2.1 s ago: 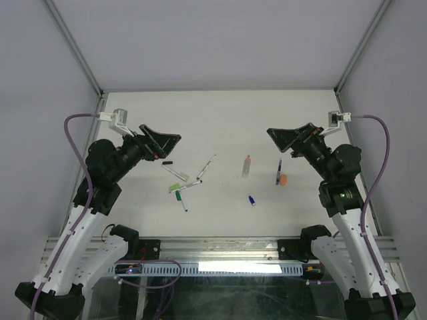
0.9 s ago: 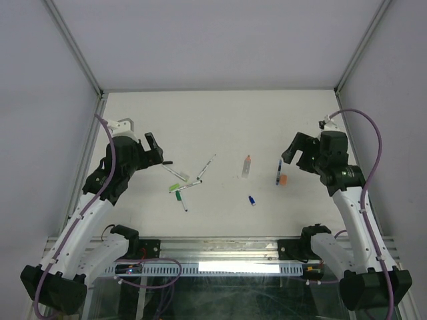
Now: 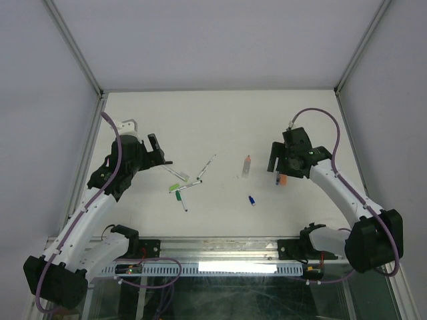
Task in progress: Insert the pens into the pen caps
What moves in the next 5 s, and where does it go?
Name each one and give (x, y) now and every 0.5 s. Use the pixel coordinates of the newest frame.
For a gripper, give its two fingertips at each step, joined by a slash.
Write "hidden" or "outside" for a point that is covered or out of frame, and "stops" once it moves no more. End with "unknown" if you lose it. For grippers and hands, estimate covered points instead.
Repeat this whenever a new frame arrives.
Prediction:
robot's right gripper: (270, 169)/(288, 173) (255, 172)/(272, 174) (241, 163)/(257, 165) (240, 167)/(251, 169) (241, 168)/(253, 169) (224, 171)/(238, 169) (191, 199)/(204, 194) (185, 199)/(198, 192) (189, 186)/(198, 175) (187, 188)/(188, 174) (191, 187)/(191, 178)

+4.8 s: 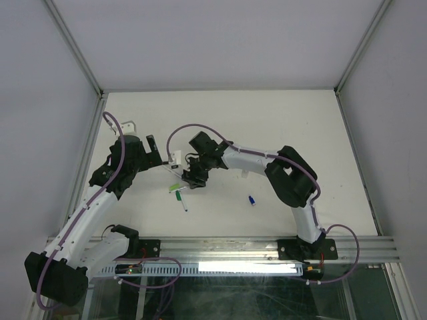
white pen with black end: (185, 187) (185, 187) (185, 187) (199, 190) (214, 194) (219, 196) (222, 197) (226, 200) (229, 201) stops
robot's left gripper: (134, 161)/(158, 154) (134, 161)/(158, 155) (134, 162)/(158, 155) (134, 162)/(158, 155) (134, 162)/(158, 155) (134, 162)/(158, 155) (134, 162)/(158, 155) (146, 164)/(168, 156) (181, 181)/(201, 174) (196, 190)/(215, 182) (206, 195)/(224, 188)
robot's right gripper: (191, 187)/(190, 177) (191, 185)/(191, 178) (189, 187)/(189, 184) (197, 190)/(197, 188) (215, 195)/(216, 193) (227, 203)/(230, 200) (230, 206)/(233, 204) (230, 206)/(232, 205) (234, 211)/(237, 211) (235, 211)/(237, 210) (232, 208)/(234, 208)

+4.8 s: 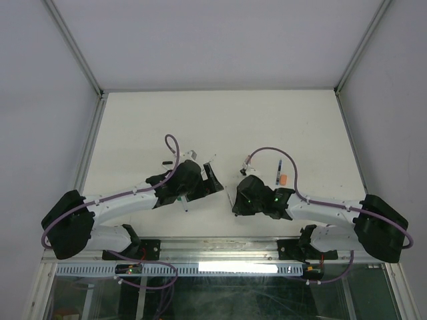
white pen with black end: (231, 201) (227, 200) (223, 200) (221, 201) (219, 202) (219, 202) hidden (237, 187) (236, 187) (232, 189) (231, 191)
robot's left gripper: (204, 194)/(222, 187) (209, 197)/(226, 190) (213, 199)/(228, 193) (216, 198)/(228, 194) (208, 188)/(222, 183) (185, 178)/(199, 171) (181, 182)/(195, 175) stops
robot's right gripper: (233, 210)/(236, 209) (232, 207)/(233, 207) (230, 206)/(231, 206) (229, 205)/(231, 206) (225, 202)/(231, 202) (216, 208)/(221, 207) (220, 206)/(226, 204) (234, 189)/(242, 186) (237, 190)/(244, 188) (236, 195)/(240, 194) (236, 201)/(236, 201)

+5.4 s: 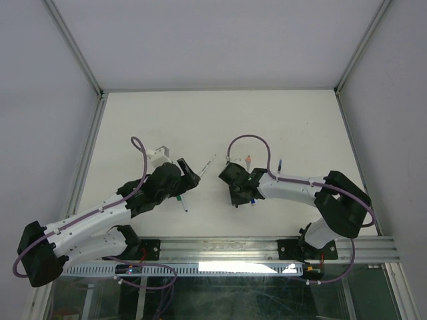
white pen with black end: (232, 191) (232, 196) (225, 198) (219, 199) (217, 200) (220, 204) (222, 207) hidden hidden hidden hidden
robot's left gripper: (182, 185)/(198, 177) (190, 188)/(207, 182) (195, 186)/(211, 180) (180, 178)/(195, 169) (178, 180)/(194, 172) (192, 190)/(208, 183) (199, 189)/(215, 182) (187, 182)/(202, 173) (183, 182)/(198, 173) (183, 183)/(198, 174) (189, 188)/(205, 180)
robot's right gripper: (236, 202)/(236, 202) (238, 204)/(238, 204) (235, 206)/(240, 205) (219, 210)/(226, 209) (218, 210)/(219, 210) (230, 216)/(231, 216) (231, 213)/(233, 213) (216, 217)/(222, 215) (219, 223)/(223, 222) (220, 222)/(221, 222) (225, 218)/(226, 218)

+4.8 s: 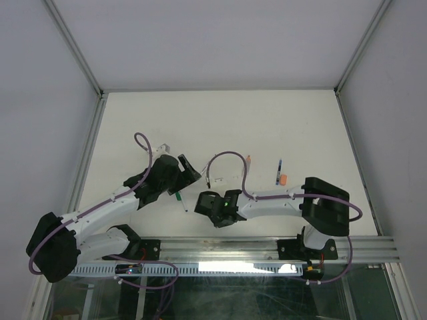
white pen with black end: hidden (208, 199) (191, 190) stops
white pen with green end: (207, 167) (207, 167) (207, 165) (206, 164) hidden hidden hidden hidden hidden (193, 134) (191, 128)
robot's left gripper: (184, 184)/(199, 175) (197, 189)/(212, 182) (197, 184)/(214, 179) (188, 178)/(205, 178) (192, 177)/(203, 180) (192, 177)/(202, 179) (191, 172)/(201, 174) (189, 166)/(200, 168) (187, 156)/(199, 157) (182, 136)/(193, 136) (186, 113)/(199, 114)
robot's right gripper: (221, 221)/(222, 221) (226, 214)/(226, 214) (226, 212)/(227, 212) (227, 211)/(228, 211) (229, 213)/(231, 213) (228, 214)/(230, 213) (228, 214)/(230, 214) (228, 214)/(230, 214) (229, 214)/(231, 214) (231, 214)/(233, 214) (233, 213)/(236, 213)

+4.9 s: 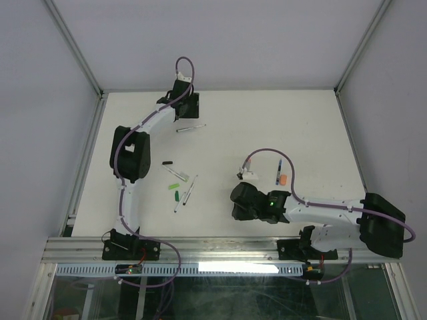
white pen with green end: (191, 128) hidden hidden (191, 121) (207, 142) (221, 165) (226, 183) (225, 186) (226, 191) (230, 193) (229, 194)
robot's left gripper: (183, 115)/(196, 115) (188, 116)/(203, 118) (189, 117)/(204, 120) (190, 120)/(195, 121) (201, 136)/(203, 137) (226, 169)/(229, 170) (225, 182)/(230, 185) (227, 183)/(229, 184) (226, 191)/(228, 192) (231, 193)/(233, 194) (228, 192)/(234, 193)
robot's right gripper: (233, 213)/(235, 213) (235, 211)/(238, 211) (235, 211)/(238, 211) (236, 212)/(238, 212) (239, 212)/(241, 212) (242, 212)/(245, 212) (245, 213)/(247, 213) (242, 209)/(245, 210) (232, 203)/(236, 205) (224, 200)/(228, 203) (224, 201)/(224, 201)

